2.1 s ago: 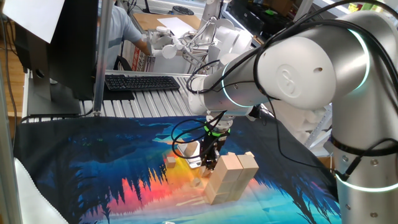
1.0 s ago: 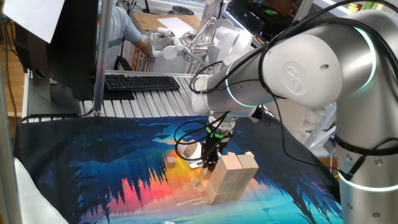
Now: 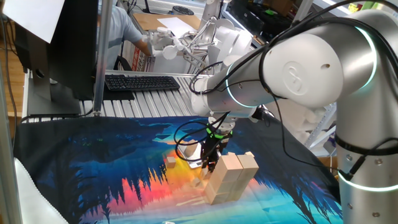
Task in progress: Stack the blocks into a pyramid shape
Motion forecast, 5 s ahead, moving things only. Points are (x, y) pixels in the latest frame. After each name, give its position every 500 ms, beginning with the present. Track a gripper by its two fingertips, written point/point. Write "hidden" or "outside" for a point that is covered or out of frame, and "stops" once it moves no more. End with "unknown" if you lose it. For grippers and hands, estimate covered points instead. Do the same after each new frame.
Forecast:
rectangular wooden block: (191, 148) (191, 148) (191, 148) (191, 148) (191, 148) (191, 148) (191, 148) (191, 148) (191, 148) (193, 149) (206, 150)
gripper: (205, 169)/(208, 173) (201, 163)/(207, 172) (197, 156)/(206, 165) (193, 144)/(199, 150) (190, 140)/(197, 145) (187, 135)/(197, 142) (187, 137)/(197, 145) (188, 142)/(198, 149) (189, 144)/(199, 151) (193, 144)/(199, 148) (206, 151)/(211, 154)

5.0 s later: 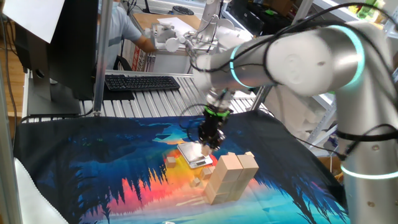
rectangular wooden block: (206, 150) (211, 154) (217, 159) (219, 161) (218, 162) (217, 163) (217, 163) (218, 162) (218, 162) hidden hidden
gripper: (203, 149)/(208, 152) (212, 155)/(217, 158) (217, 159)/(222, 163) (217, 159)/(221, 163) (216, 162)/(220, 166) (216, 162)/(220, 166) (217, 162)/(221, 166) (216, 162)/(220, 166) (217, 164)/(221, 168) (219, 167)/(222, 171) (219, 170)/(223, 174)

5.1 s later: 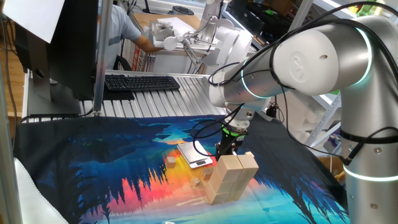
gripper: (219, 170)/(223, 175) (219, 170)/(223, 175) (218, 170)/(221, 174) (217, 169)/(221, 173) (217, 170)/(220, 174) (217, 169)/(220, 173) (217, 169)/(220, 173) (216, 168)/(220, 174) (216, 164)/(223, 174) (217, 158)/(225, 167) (221, 153)/(227, 158)

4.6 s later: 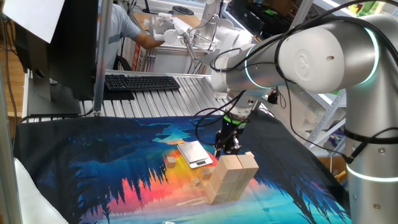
gripper: (218, 156)/(226, 164) (223, 152)/(229, 157) (227, 150)/(233, 156) (228, 147)/(235, 153) (229, 147)/(237, 156) (230, 151)/(236, 160) (230, 155)/(234, 161) (231, 155)/(234, 160) (227, 153)/(230, 157) (226, 157)/(230, 161) (223, 158)/(226, 162)

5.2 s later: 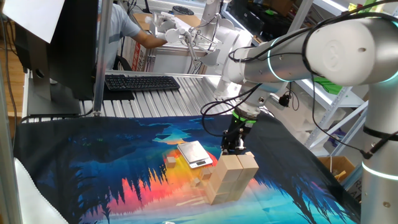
gripper: (223, 159)/(226, 163) (222, 160)/(225, 164) (221, 160)/(224, 165) (219, 161)/(222, 166) (218, 162)/(221, 166) (217, 162)/(220, 167) stops

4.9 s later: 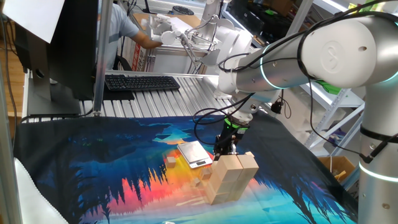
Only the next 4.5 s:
gripper: (216, 164)/(219, 168) (216, 164)/(219, 168) (216, 164)/(219, 168) (216, 164)/(219, 168) (216, 159)/(220, 166) (215, 157)/(221, 166) (215, 152)/(222, 161) (210, 153)/(215, 159) (203, 153)/(208, 160) (201, 153)/(206, 159)

